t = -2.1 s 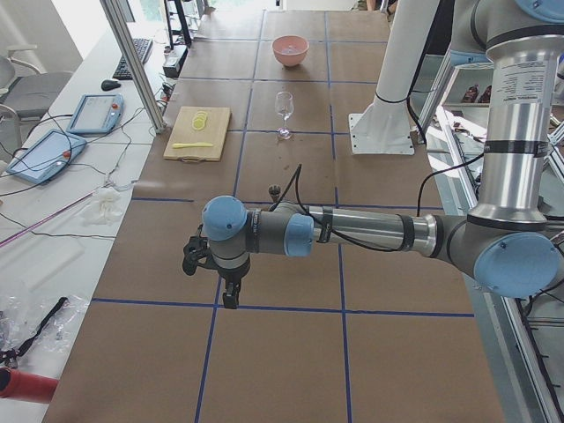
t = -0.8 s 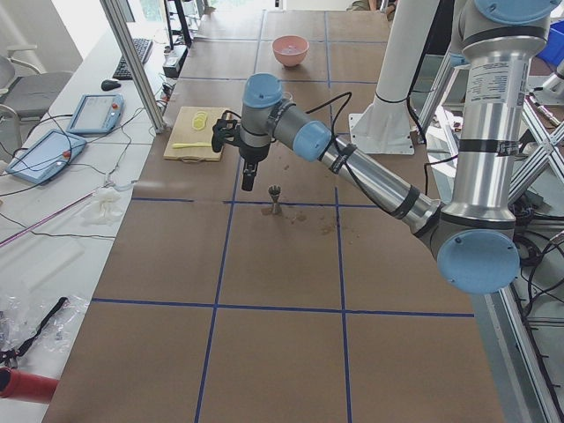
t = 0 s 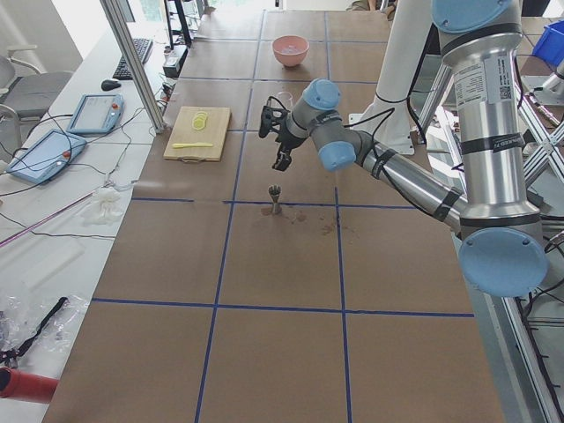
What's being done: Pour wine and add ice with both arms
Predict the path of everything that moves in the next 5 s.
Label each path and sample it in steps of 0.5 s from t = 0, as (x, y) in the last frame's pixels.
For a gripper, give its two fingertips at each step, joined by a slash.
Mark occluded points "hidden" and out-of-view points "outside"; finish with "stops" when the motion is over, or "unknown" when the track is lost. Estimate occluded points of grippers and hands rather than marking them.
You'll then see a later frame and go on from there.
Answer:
robot's left gripper: (274, 168)/(277, 143) (281, 177)/(284, 154) (294, 188)/(294, 166) (305, 198)/(302, 178) (300, 203)/(297, 184) (295, 206)/(294, 187) (289, 208)/(288, 190) (281, 208)/(279, 191) (276, 208)/(273, 191) (270, 208)/(268, 195) (268, 206)/(267, 200)

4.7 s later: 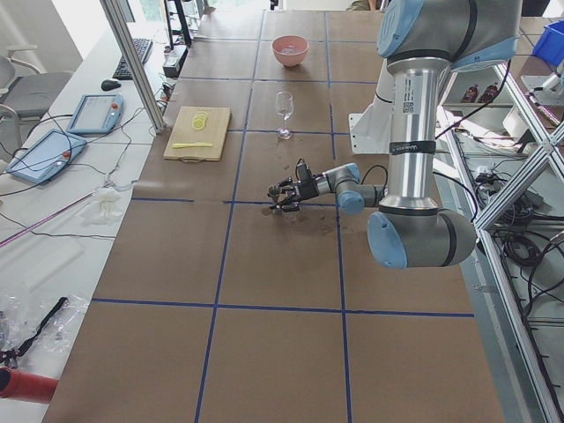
steel jigger: (275, 199) (272, 188) (269, 176) (265, 164) (262, 145) (261, 130) (263, 118) (264, 107) (271, 103) (277, 99) (280, 97)
robot's left gripper: (269, 207)/(267, 198) (268, 207)/(267, 202) (265, 195)/(264, 191) (258, 173)/(258, 169) (253, 149)/(253, 145) (252, 131)/(253, 128) (253, 122)/(255, 119) (255, 112)/(257, 110) (264, 106)/(265, 105) (271, 101)/(274, 101) (272, 100)/(274, 101)
robot's right gripper: (273, 12)/(276, 8) (273, 12)/(276, 8) (273, 12)/(277, 8) (274, 13)/(277, 9) (275, 16)/(278, 11) (275, 20)/(278, 15) (280, 27)/(282, 21) (287, 33)/(290, 27) (289, 37)/(291, 30) stops

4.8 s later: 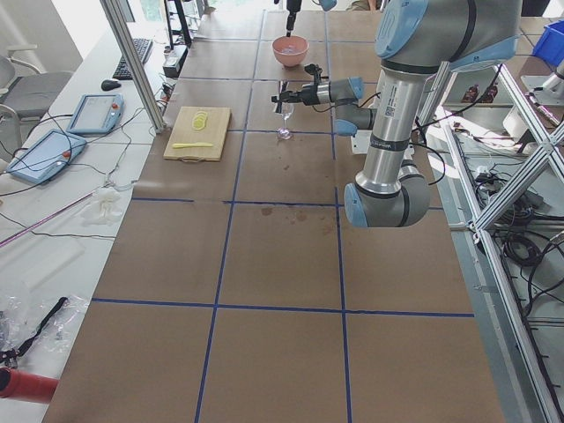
steel jigger: (280, 97) (280, 96) (280, 95) (279, 94) (278, 93) (277, 92) (276, 91) (275, 95) (273, 102) (272, 114) (271, 124)
robot's left gripper: (272, 101)/(274, 101) (272, 99)/(274, 101) (272, 96)/(274, 99) (271, 93)/(272, 97) (270, 92)/(271, 97) (270, 90)/(272, 94) (270, 87)/(271, 92) (268, 92)/(269, 97) (267, 103)/(268, 107) (267, 113)/(268, 117) (266, 121)/(267, 125)
robot's right gripper: (288, 38)/(291, 32) (288, 38)/(291, 32) (289, 40)/(291, 33) (289, 41)/(292, 34) (289, 41)/(292, 34) (290, 42)/(292, 35) (290, 45)/(293, 37) (291, 49)/(293, 41) (289, 51)/(291, 45) stops

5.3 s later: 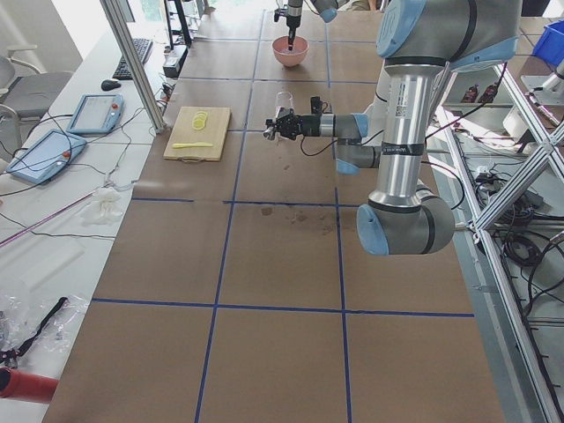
steel jigger: (271, 129) (272, 133) (274, 143) (276, 153) (275, 163) (271, 173) (268, 183) (267, 190) (265, 196) stops
robot's left gripper: (266, 123)/(267, 127) (265, 129)/(266, 132) (265, 143)/(267, 143) (268, 156)/(269, 154) (271, 166)/(272, 163) (268, 179)/(269, 175) (261, 191)/(262, 186) (259, 200)/(260, 196) (257, 204)/(258, 199) (255, 207)/(256, 195) (254, 211)/(260, 194)
robot's right gripper: (291, 51)/(291, 49) (289, 46)/(290, 44) (286, 39)/(287, 37) (284, 30)/(284, 29) (277, 25)/(278, 24) (270, 25)/(271, 25) (268, 29)/(269, 29) (269, 32)/(270, 33) (269, 36)/(270, 36) stops

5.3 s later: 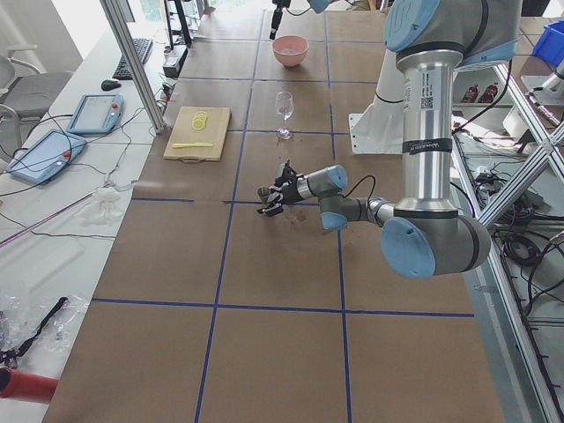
robot's left gripper: (258, 211)/(264, 194) (272, 210)/(278, 193) (288, 206)/(293, 189) (293, 201)/(297, 184) (282, 198)/(287, 180) (280, 198)/(285, 180) (277, 198)/(282, 180) (270, 197)/(277, 179) (254, 201)/(264, 181) (243, 217)/(256, 195) (218, 238)/(231, 214)
robot's right gripper: (271, 40)/(271, 41) (273, 44)/(273, 44) (280, 54)/(280, 55) (284, 71)/(284, 71) (286, 84)/(287, 84) (285, 89)/(285, 89) (283, 89)/(283, 88) (281, 85)/(282, 82) (271, 75)/(271, 67) (260, 52)/(257, 41) (256, 31)/(253, 22)

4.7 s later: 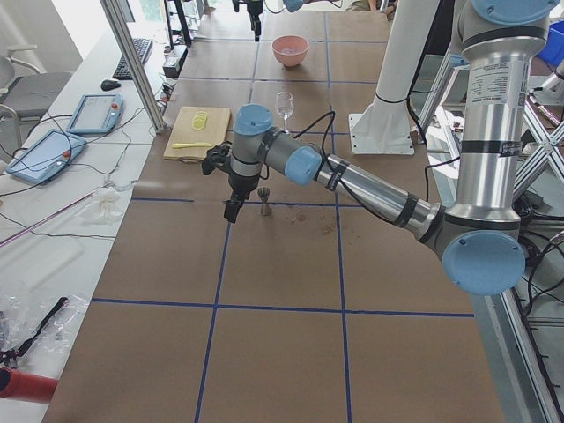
robot's left gripper: (233, 221)/(246, 200) (218, 252)/(230, 226) (225, 282)/(235, 252) (236, 301)/(245, 270) (243, 307)/(250, 275) (247, 309)/(254, 278) (247, 309)/(254, 278) (245, 307)/(252, 276) (242, 304)/(250, 273) (241, 302)/(249, 271) (237, 300)/(246, 269)
robot's right gripper: (257, 43)/(254, 33) (256, 21)/(253, 14) (261, 9)/(259, 3) (262, 9)/(260, 1) (267, 10)/(265, 2) (271, 9)/(271, 3) stops

